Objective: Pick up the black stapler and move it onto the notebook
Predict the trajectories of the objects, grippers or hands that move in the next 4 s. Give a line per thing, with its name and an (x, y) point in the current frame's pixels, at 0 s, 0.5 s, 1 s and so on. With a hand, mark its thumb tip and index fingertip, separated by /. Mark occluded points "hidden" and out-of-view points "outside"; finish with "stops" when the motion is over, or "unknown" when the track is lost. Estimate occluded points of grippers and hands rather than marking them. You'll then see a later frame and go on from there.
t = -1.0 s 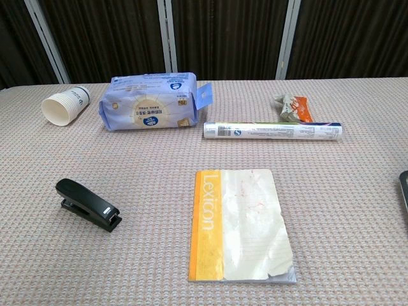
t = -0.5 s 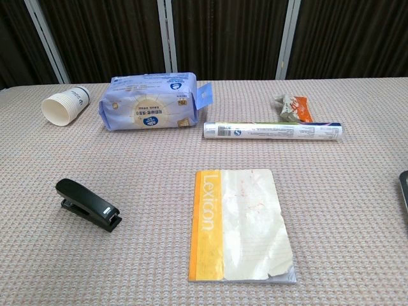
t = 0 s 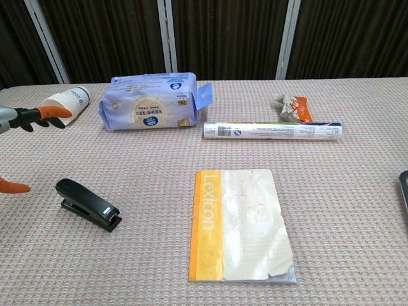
black stapler: (89, 204) (89, 204) (89, 203) (101, 191) (150, 181) (210, 186) (246, 188) (252, 196) (246, 200)
five-fingered robot hand: (29, 189)/(71, 115) (51, 221)/(98, 159) (84, 221)/(110, 193) (108, 199)/(119, 182) (158, 189)/(167, 171) (218, 193)/(227, 176) (253, 196)/(263, 178) (258, 204)/(274, 181) (241, 208)/(277, 162)

